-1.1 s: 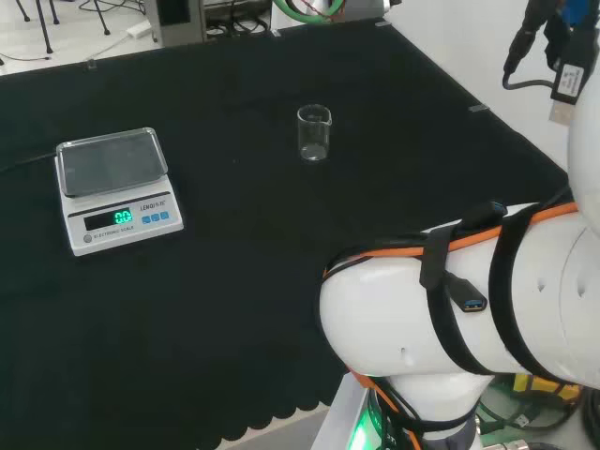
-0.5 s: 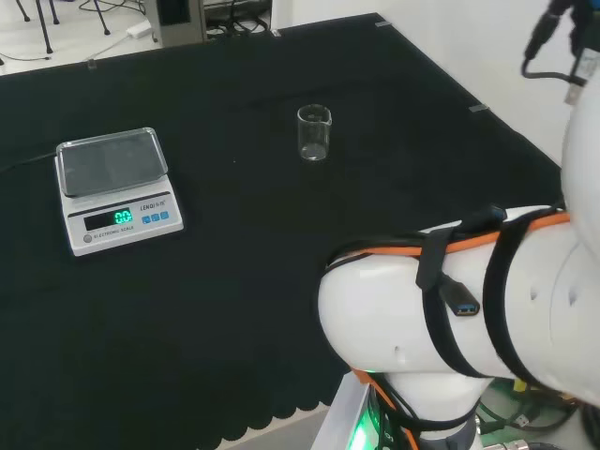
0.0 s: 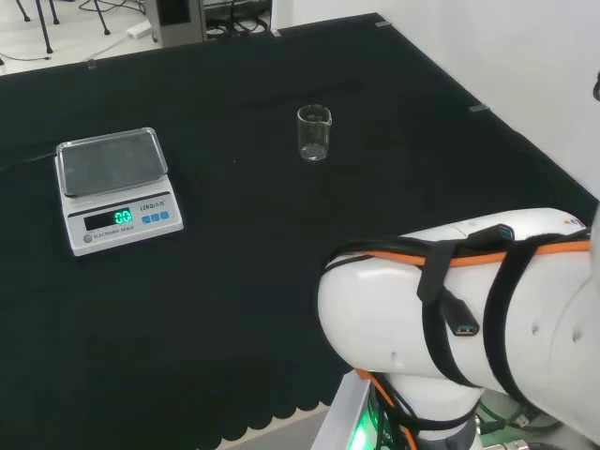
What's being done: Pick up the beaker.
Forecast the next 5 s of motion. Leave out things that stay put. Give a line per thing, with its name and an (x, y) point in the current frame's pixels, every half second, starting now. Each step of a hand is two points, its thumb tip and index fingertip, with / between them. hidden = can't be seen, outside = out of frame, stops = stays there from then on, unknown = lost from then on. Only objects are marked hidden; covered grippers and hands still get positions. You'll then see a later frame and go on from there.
clear glass beaker: (314, 133) (314, 133) (314, 133) (314, 133) (314, 133) (314, 133) (314, 133) (314, 133) (314, 133) (309, 125) (303, 115)
robot hand: outside outside outside (298, 90)/(351, 94) (286, 110)/(333, 119) (279, 113)/(322, 124) (277, 122)/(317, 130) (283, 138)/(317, 141) (292, 149)/(315, 152) (288, 140)/(310, 146) (282, 127)/(304, 136)

